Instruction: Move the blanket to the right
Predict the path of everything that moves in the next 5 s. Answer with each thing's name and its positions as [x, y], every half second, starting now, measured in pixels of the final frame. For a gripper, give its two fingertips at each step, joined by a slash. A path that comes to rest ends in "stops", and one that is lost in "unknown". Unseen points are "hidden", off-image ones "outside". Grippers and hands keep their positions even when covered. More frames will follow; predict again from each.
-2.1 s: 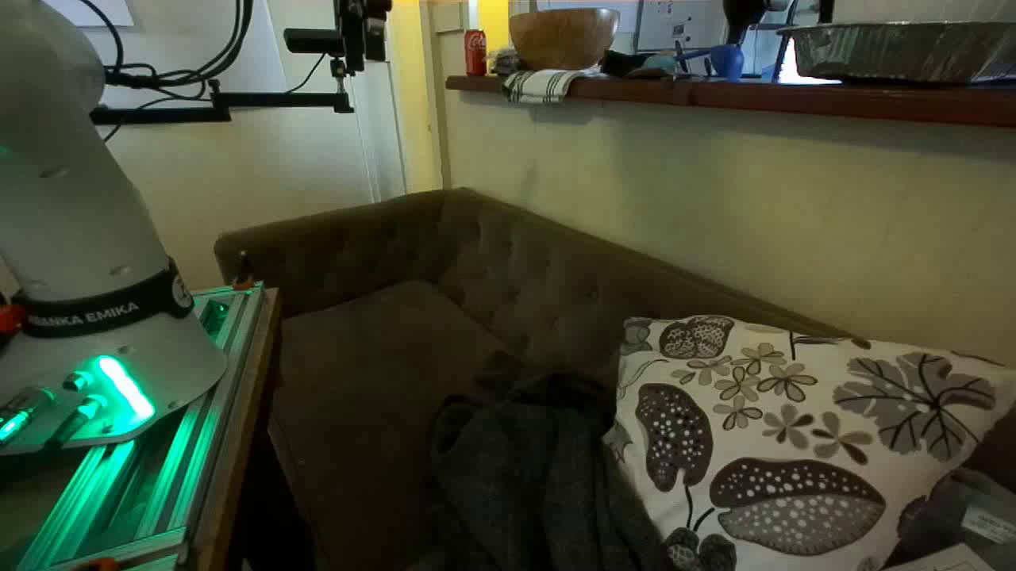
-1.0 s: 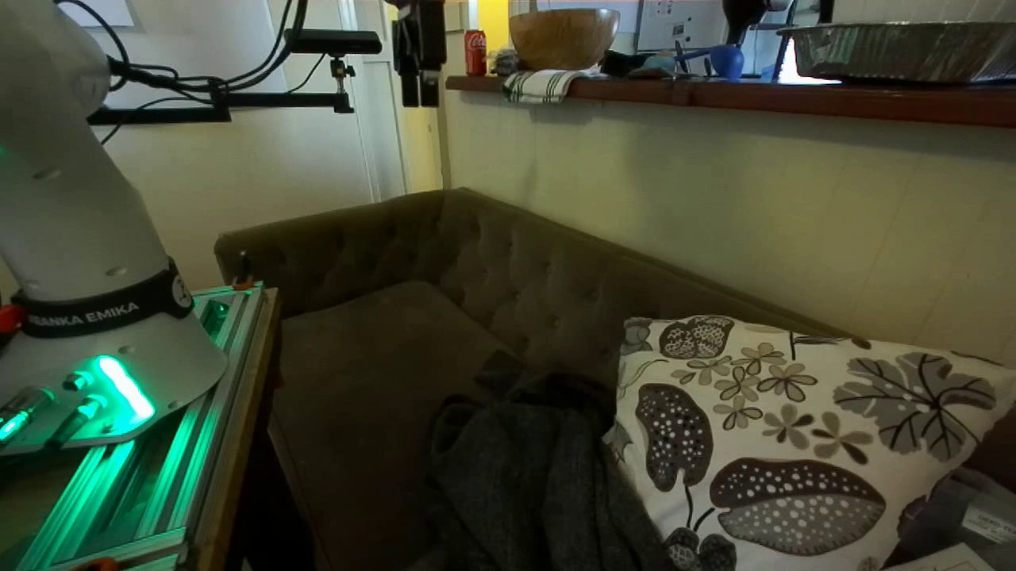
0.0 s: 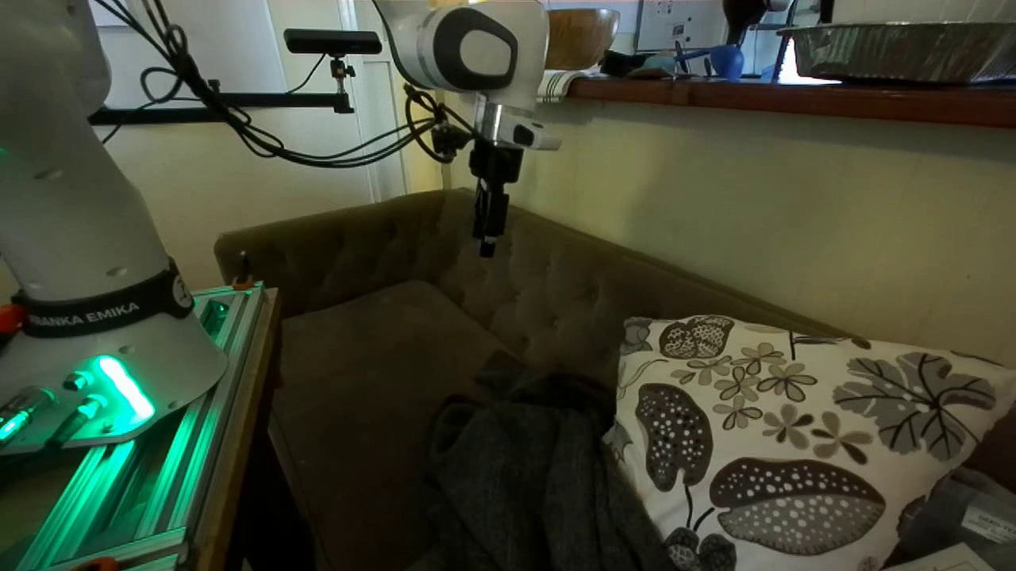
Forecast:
gripper: [487, 255]/[480, 239] [490, 267]/[484, 250] [506, 301]/[507, 279] [519, 341]/[529, 318] [521, 356]/[532, 337] [522, 356]/[533, 338] [523, 363]/[534, 347] [521, 375]/[531, 363] [513, 386]/[520, 378] [519, 378]/[521, 376] [523, 369]/[523, 369]

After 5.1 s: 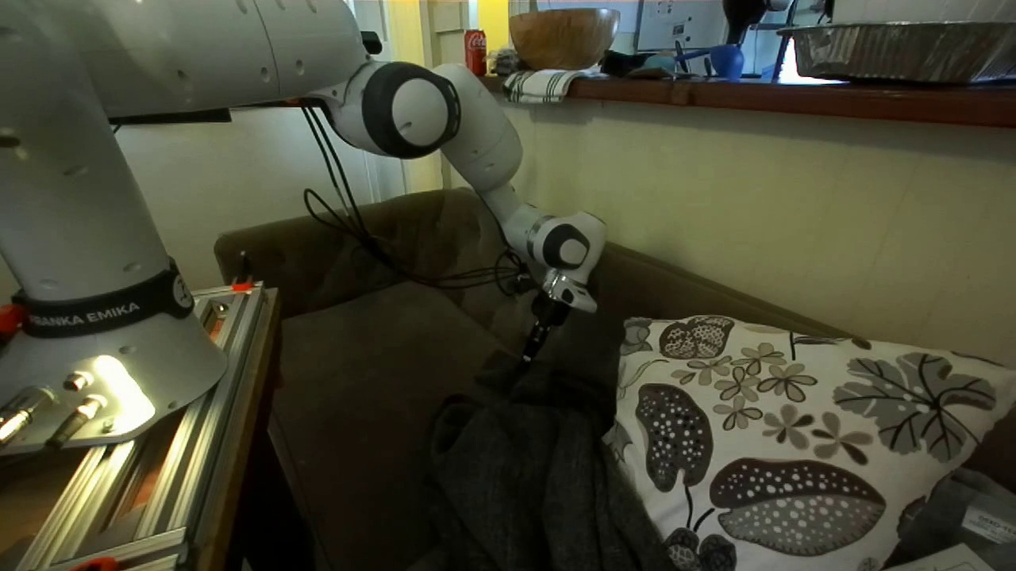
dark grey blanket: [537, 479] [537, 474] [538, 469] [537, 469] [535, 469] [536, 475] [535, 480] [533, 482] [536, 476] [544, 457] [551, 431]
gripper: [523, 369]/[523, 369] [535, 348]/[535, 348] [527, 318]/[527, 318] [510, 315]/[510, 315] [504, 314]/[504, 313] [510, 332]/[509, 331] [500, 361]/[500, 361] [495, 364]/[496, 363] [530, 345]/[530, 344] [600, 278]/[600, 277] [627, 208]/[627, 207]

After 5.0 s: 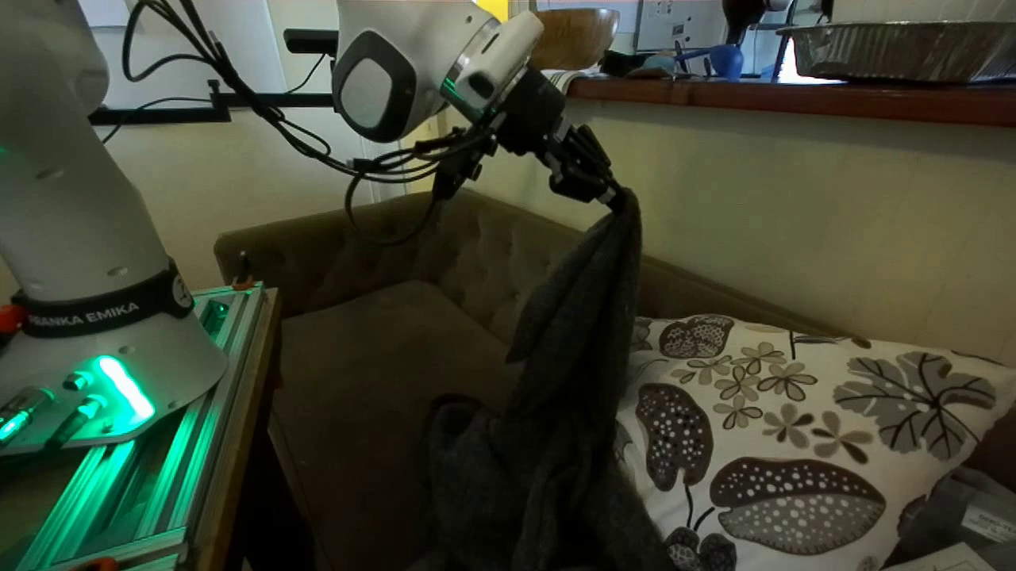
dark grey blanket: [551, 431] [553, 414] [578, 338] [578, 311] [578, 284] [633, 274] [744, 292] [754, 297] [794, 322] [802, 417] [772, 480]
gripper: [627, 208]/[627, 207] [622, 178]/[622, 177] [656, 1]/[656, 0] outside outside outside stops

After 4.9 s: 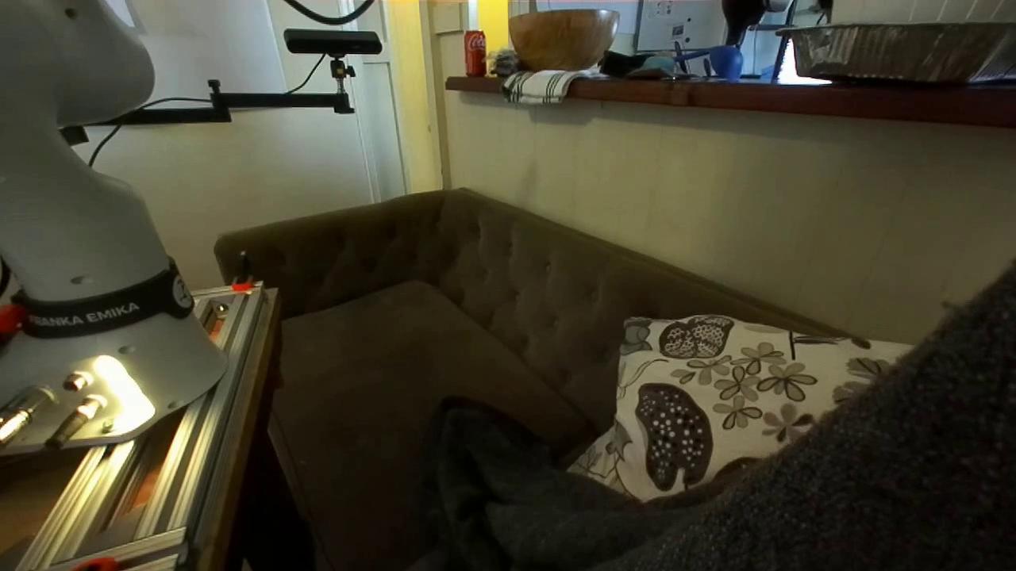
dark grey blanket: [772, 481] [775, 478] [772, 484] [749, 496] [727, 508] [721, 509] [718, 512] [694, 517] [714, 514] [714, 514] [704, 515]

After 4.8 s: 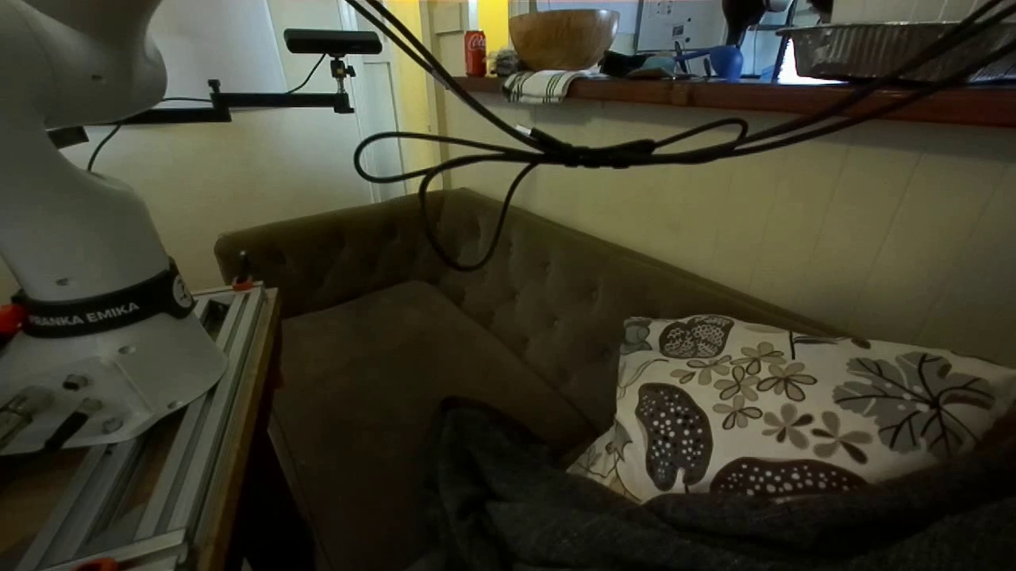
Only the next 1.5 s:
dark grey blanket: [714, 514] [688, 518] stops

